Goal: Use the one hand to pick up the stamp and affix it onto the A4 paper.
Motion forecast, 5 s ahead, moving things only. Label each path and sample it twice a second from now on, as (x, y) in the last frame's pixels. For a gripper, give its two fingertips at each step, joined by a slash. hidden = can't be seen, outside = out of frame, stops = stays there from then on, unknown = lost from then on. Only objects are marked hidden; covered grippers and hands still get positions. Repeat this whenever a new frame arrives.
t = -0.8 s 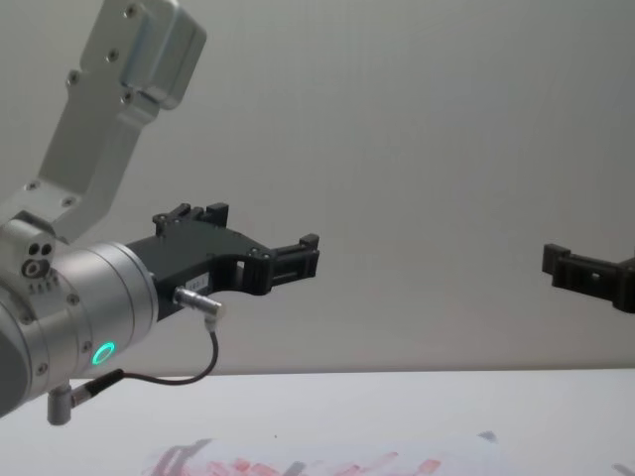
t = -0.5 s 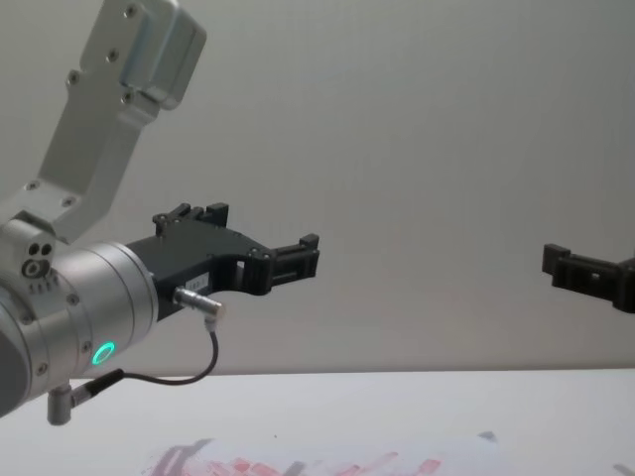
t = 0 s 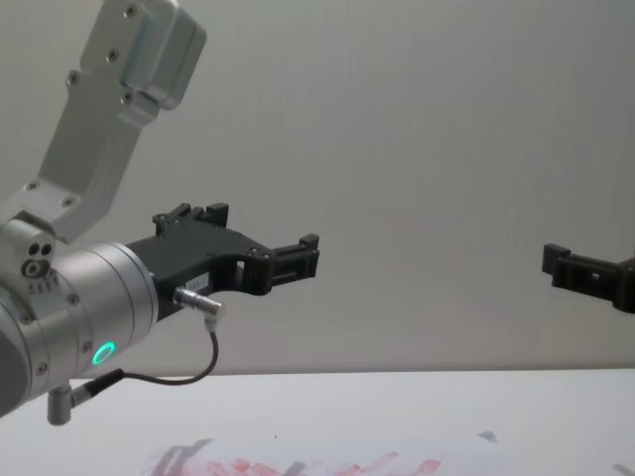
right gripper: (551, 257)/(633, 229) (551, 257)/(633, 229) (561, 266)/(633, 238) (633, 322)/(633, 292) outside outside outside outside outside outside outside

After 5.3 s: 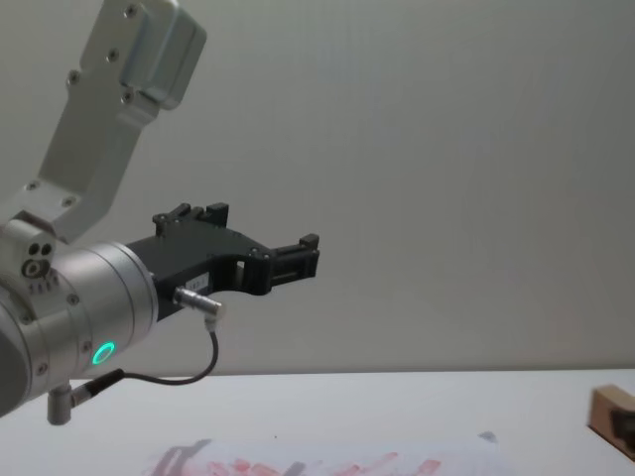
wooden block stamp: (621, 422) (529, 397) (449, 443) (417, 474) (412, 461) (444, 395) (502, 358) hidden hidden hidden hidden
white paper with red marks: (326, 462) (326, 462) (326, 462) (319, 463) stops
right gripper: (616, 421)/(633, 410) (525, 398)/(554, 386) (449, 447)/(474, 433) (415, 474)/(440, 474) (410, 462)/(436, 459) (446, 398)/(467, 382) (503, 360)/(527, 345) outside outside outside outside

